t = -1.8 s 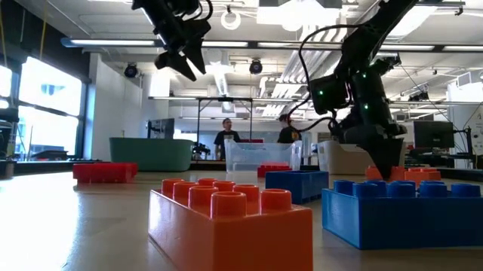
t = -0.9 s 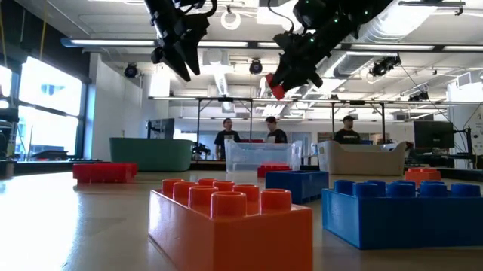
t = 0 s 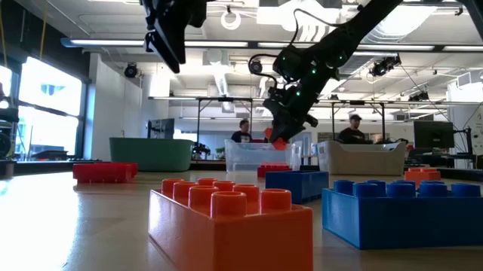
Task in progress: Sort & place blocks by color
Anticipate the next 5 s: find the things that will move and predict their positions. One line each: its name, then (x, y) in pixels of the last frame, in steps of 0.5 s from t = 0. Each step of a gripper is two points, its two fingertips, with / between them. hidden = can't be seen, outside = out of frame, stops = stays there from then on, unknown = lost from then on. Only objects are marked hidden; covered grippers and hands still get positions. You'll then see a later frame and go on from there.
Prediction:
orange toy block: (276, 139) (274, 153) (272, 164) stops
red toy block: (102, 173) (102, 173) (102, 173) (102, 173) (102, 173) (102, 173) (102, 173) (103, 173) (133, 157) (182, 122) (232, 78)
robot's left gripper: (179, 73)/(185, 66) (167, 70)/(171, 62) (154, 67)/(154, 56) (124, 108)/(114, 104) (110, 147)/(95, 150) (106, 157)/(90, 163) (113, 163)/(97, 170) (110, 179)/(96, 187) (121, 174)/(115, 177) (189, 129)/(188, 131) (229, 88)/(228, 89)
robot's right gripper: (271, 142)/(276, 143) (270, 134)/(280, 136) (266, 96)/(276, 103) (262, 80)/(272, 91) (266, 83)/(278, 92) (269, 85)/(280, 94) (269, 85)/(280, 94) (270, 86)/(281, 95) (268, 83)/(280, 95) (255, 66)/(268, 84) (251, 58)/(263, 78)

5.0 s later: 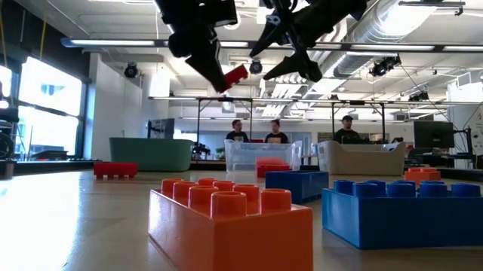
red toy block: (232, 78) (241, 69) (247, 65) (253, 75) (285, 103) (329, 108) (349, 118) (347, 138) hidden hidden hidden
robot's left gripper: (229, 88)/(228, 89) (239, 77)/(238, 79) (244, 72)/(244, 74) (244, 68)/(245, 73) (237, 71)/(242, 75) (230, 77)/(237, 80) (227, 79)/(235, 82) (212, 90)/(216, 94) (207, 96)/(211, 100) stops
robot's right gripper: (251, 58)/(263, 78) (242, 51)/(253, 72) (243, 60)/(249, 71) (249, 70)/(253, 76) (280, 104)/(284, 108) (326, 108)/(330, 108) (347, 118)/(351, 116) (342, 137)/(347, 136) (345, 136)/(358, 134) (341, 119)/(357, 119) (354, 103)/(378, 104)

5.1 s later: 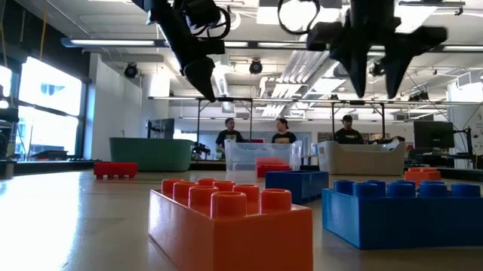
blue toy block: (406, 215) (406, 215) (406, 215) (406, 215) (406, 215) (405, 214) (380, 200) (305, 120) (260, 109) (256, 109) (252, 98)
robot's left gripper: (210, 97)/(213, 101) (201, 103)/(204, 106) (188, 106)/(192, 107) (173, 106)/(179, 103) (170, 103)/(175, 100) (170, 103)/(175, 100) (173, 105)/(175, 102) (191, 107)/(195, 100) (208, 101)/(215, 89) (210, 100)/(219, 88) (223, 90)/(233, 76)
robot's right gripper: (365, 97)/(393, 98) (409, 61)/(433, 74) (391, 38)/(390, 67) (408, 79)/(370, 103) (470, 160)/(390, 165) outside/(397, 223) (436, 221)/(401, 216) (318, 123)/(315, 131) (269, 114)/(272, 117) (263, 119)/(265, 117) (259, 104)/(260, 102)

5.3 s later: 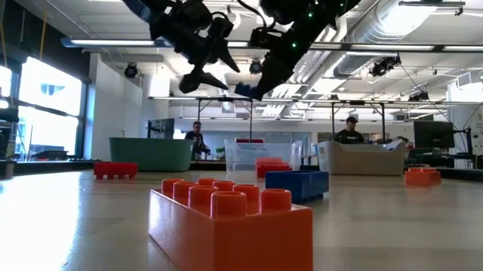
blue toy block: (248, 91) (243, 86) (238, 80) (233, 84) (210, 101) (179, 116) (164, 121) hidden hidden hidden hidden
robot's left gripper: (228, 87)/(238, 72) (228, 89)/(239, 75) (234, 82)/(239, 75) (235, 81)/(238, 76) (211, 101)/(213, 99) (175, 113)/(178, 113) (163, 116)/(166, 117) (156, 120)/(159, 120) (153, 124)/(160, 125) (166, 109)/(174, 108) (178, 99)/(186, 98)
robot's right gripper: (253, 97)/(255, 95) (242, 87)/(244, 86) (241, 86)/(243, 85) (240, 85)/(248, 83) (241, 86)/(254, 90) (243, 114)/(260, 120) (261, 144)/(279, 146) (267, 159)/(285, 160) (268, 163)/(285, 164) (278, 177)/(292, 177) (283, 177)/(290, 177)

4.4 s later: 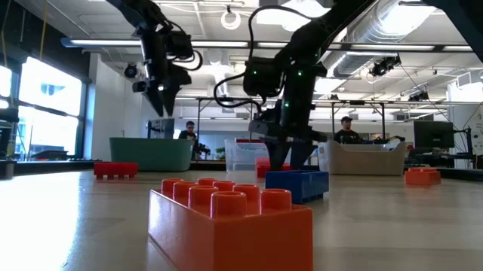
red toy block: (274, 172) (278, 165) (281, 159) (300, 114) (341, 114) hidden hidden hidden hidden hidden hidden
robot's left gripper: (161, 114)/(169, 114) (177, 100)/(185, 98) (179, 99)/(187, 97) (182, 99)/(190, 96) (193, 95)/(201, 92) (206, 89)/(216, 84) (214, 79)/(227, 71) (213, 70)/(227, 59) (212, 68)/(225, 59) (210, 58)/(225, 45) (226, 79)/(250, 60)
robot's right gripper: (275, 177)/(291, 177) (283, 178)/(289, 177) (288, 162)/(295, 163) (307, 119)/(314, 118) (348, 120)/(354, 118) (360, 139)/(366, 137) (357, 141)/(367, 138) (356, 131)/(368, 131) (356, 104)/(370, 108) (356, 96)/(370, 102) (361, 92)/(376, 99)

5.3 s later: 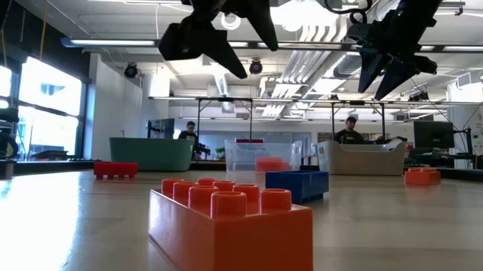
blue toy block: (297, 187) (297, 187) (297, 187) (297, 187) (298, 187) (297, 186) (290, 185) (256, 150) (229, 120) (217, 102) (211, 93)
robot's left gripper: (255, 82)/(283, 59) (198, 84)/(219, 69) (142, 83)/(157, 78) (134, 83)/(150, 80) (137, 84)/(153, 81) (139, 84)/(155, 82) (145, 87)/(160, 85) (166, 101)/(175, 99) (181, 108)/(190, 99) (195, 102)/(207, 88) (197, 100)/(208, 85)
robot's right gripper: (361, 94)/(375, 100) (334, 74)/(343, 87) (327, 68)/(313, 89) (326, 115)/(291, 116) (325, 164)/(289, 157) (324, 194)/(290, 184) (317, 190)/(300, 186) (271, 154)/(264, 152) (238, 123)/(236, 120) (222, 100)/(220, 97) (217, 95)/(216, 93)

